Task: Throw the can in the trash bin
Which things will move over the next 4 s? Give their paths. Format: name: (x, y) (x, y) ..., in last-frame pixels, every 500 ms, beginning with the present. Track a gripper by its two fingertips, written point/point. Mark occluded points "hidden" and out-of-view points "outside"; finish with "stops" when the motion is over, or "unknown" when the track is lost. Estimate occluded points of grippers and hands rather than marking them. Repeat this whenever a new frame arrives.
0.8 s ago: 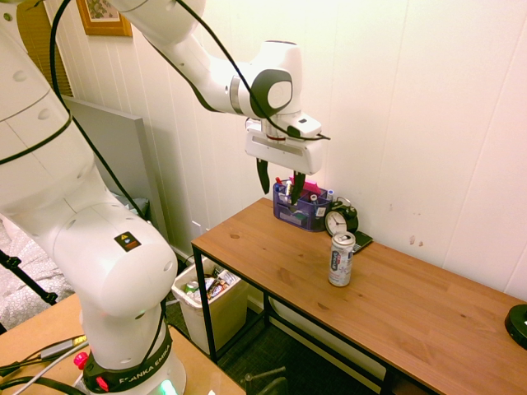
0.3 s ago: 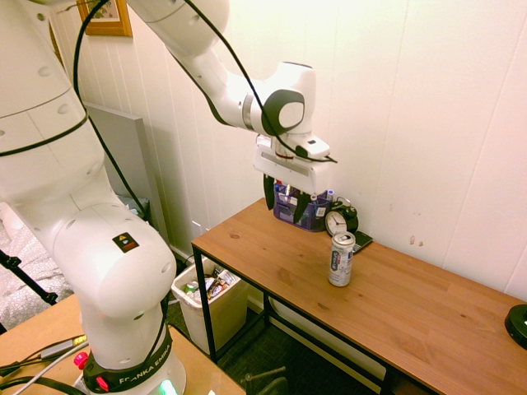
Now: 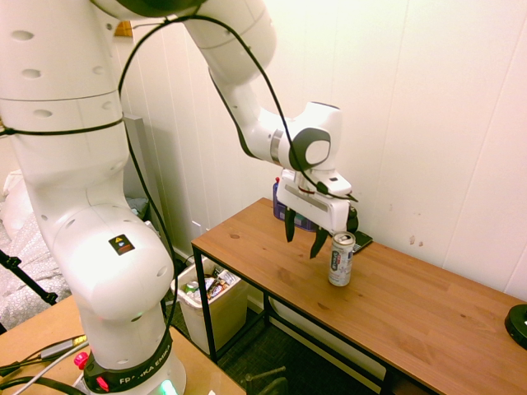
silver drink can: (341, 259) (344, 259) (345, 259) (345, 259) (343, 253) (319, 215) (225, 148) (177, 113) (180, 114)
gripper: (312, 256)/(290, 240) (343, 267)/(326, 251) (351, 272)/(335, 254) (354, 271)/(340, 256) (353, 268)/(344, 258) (327, 220)/(316, 212) (208, 118)/(198, 115) (184, 119)/(176, 117) (190, 118)/(181, 116)

